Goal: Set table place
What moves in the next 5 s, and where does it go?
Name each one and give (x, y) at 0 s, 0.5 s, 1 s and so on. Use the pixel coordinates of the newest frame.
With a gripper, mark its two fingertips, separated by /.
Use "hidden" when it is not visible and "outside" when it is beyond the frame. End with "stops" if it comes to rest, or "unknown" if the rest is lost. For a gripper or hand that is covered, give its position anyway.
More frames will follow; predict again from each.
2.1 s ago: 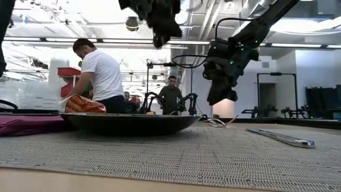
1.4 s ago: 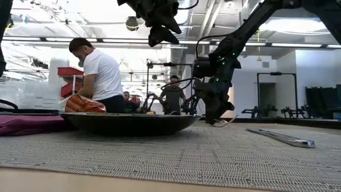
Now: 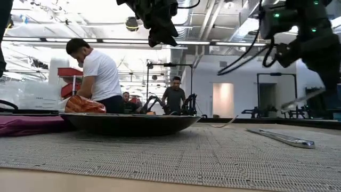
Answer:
silver spoon: (308, 98) (303, 124) (302, 131) (302, 130) (302, 129) (301, 128) (289, 126) (277, 126) stops
right gripper: (328, 91)/(332, 91) (322, 118)/(326, 118) (321, 115)/(329, 115) (316, 117)/(323, 117) (324, 121)/(330, 121) (333, 125)/(336, 125) (326, 130)/(330, 130) (281, 122)/(285, 122) (282, 124)/(286, 124) (292, 125)/(297, 126) (294, 121)/(300, 120)

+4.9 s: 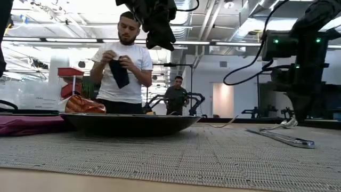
silver spoon: (281, 126) (264, 125) (247, 124) (240, 124) (240, 124) (244, 119) (255, 81) (275, 79) (289, 99) (299, 121) (302, 133)
left gripper: (149, 49)/(173, 51) (150, 49)/(175, 51) (150, 50)/(177, 52) (149, 57)/(176, 60) (146, 61)/(173, 65) (145, 62)/(173, 66) (146, 62)/(173, 66) (145, 63)/(172, 67) (145, 63)/(171, 68) stops
right gripper: (297, 122)/(303, 121) (280, 118)/(285, 117) (262, 114)/(268, 112) (242, 113)/(250, 112) (228, 119)/(245, 122) (236, 117)/(243, 117) (247, 82)/(251, 81) (263, 81)/(268, 81) (278, 99)/(284, 100) (302, 119)/(308, 120) (328, 124)/(339, 129)

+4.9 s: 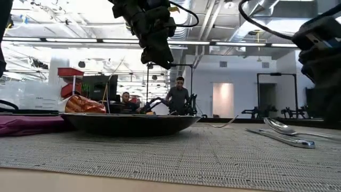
right gripper: (327, 123)/(339, 128) (332, 129)/(340, 131) (334, 133)/(340, 136) (315, 133)/(321, 136) (304, 130)/(311, 132) (323, 119)/(330, 121) (334, 118)/(340, 120) (333, 128)/(340, 129) (333, 137)/(340, 139) (318, 134)/(338, 137) (281, 117)/(318, 119)

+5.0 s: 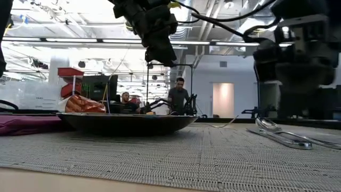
silver fork: (213, 124) (213, 124) (213, 124) (213, 124) (210, 124) (176, 87) (139, 68) (107, 84) (80, 103) (69, 112) (68, 113)
left gripper: (147, 62)/(173, 67) (181, 92)/(188, 98) (178, 115)/(192, 117) (184, 119)/(198, 119) (195, 125)/(201, 125) (168, 89)/(170, 89) (136, 70)/(138, 70) (106, 86)/(109, 86) (80, 106)/(84, 106) (71, 110)/(76, 109) (78, 102)/(86, 97)
right gripper: (281, 117)/(318, 119) (247, 90)/(254, 90) (232, 49)/(239, 66) (240, 47)/(247, 64) (246, 52)/(254, 67) (248, 51)/(255, 66) (258, 44)/(263, 61) (264, 43)/(268, 61) (266, 43)/(271, 61) (266, 44)/(271, 61) (265, 46)/(270, 63)

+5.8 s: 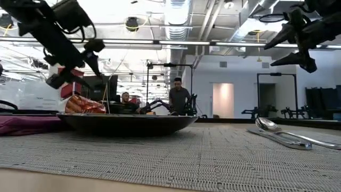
orange faceted cup: (85, 107) (85, 107) (85, 107) (111, 107) (155, 91) (183, 99) (204, 102) (215, 102) (219, 104) (222, 105) (222, 105)
left gripper: (91, 88)/(102, 79) (77, 94)/(90, 85) (83, 107)/(97, 99) (105, 106)/(113, 102) (157, 83)/(160, 82) (181, 95)/(184, 93) (198, 101)/(201, 99) (203, 93)/(207, 91) (195, 68)/(200, 66) (186, 51)/(190, 48) (169, 65)/(173, 64)
right gripper: (264, 49)/(270, 65) (261, 55)/(269, 70) (258, 57)/(266, 71) (257, 55)/(264, 68) (257, 55)/(263, 67) (256, 50)/(262, 60) (246, 45)/(251, 53) (237, 44)/(242, 52) (239, 47)/(244, 57) (239, 54)/(243, 64) (230, 75)/(234, 84)

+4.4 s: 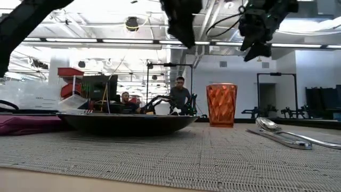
silver spoon: (296, 135) (296, 135) (296, 135) (296, 135) (296, 135) (296, 135) (296, 135) (296, 135) (296, 135) (295, 134) (289, 132)
orange faceted cup: (222, 105) (222, 105) (222, 105) (223, 103) (234, 105) stops
silver table knife: (282, 140) (282, 140) (282, 140) (282, 140) (282, 140) (282, 140) (282, 140) (282, 140) (283, 140) (281, 139) (273, 136)
left gripper: (189, 48)/(194, 45) (172, 62)/(177, 61) (165, 42)/(171, 37) (156, 44)/(162, 37) (153, 46)/(159, 40) (141, 54)/(145, 49) (119, 60)/(123, 58) (75, 53)/(79, 52) (36, 116)/(43, 114) (26, 141)/(38, 140) (38, 140)/(48, 139)
right gripper: (241, 50)/(245, 60) (231, 71)/(236, 80) (224, 86)/(230, 91) (223, 98)/(228, 100) (236, 104)/(240, 105) (242, 84)/(246, 86) (253, 64)/(263, 66) (303, 71)/(339, 68) (333, 120)/(339, 120) (322, 130)/(331, 132) (312, 121)/(323, 121)

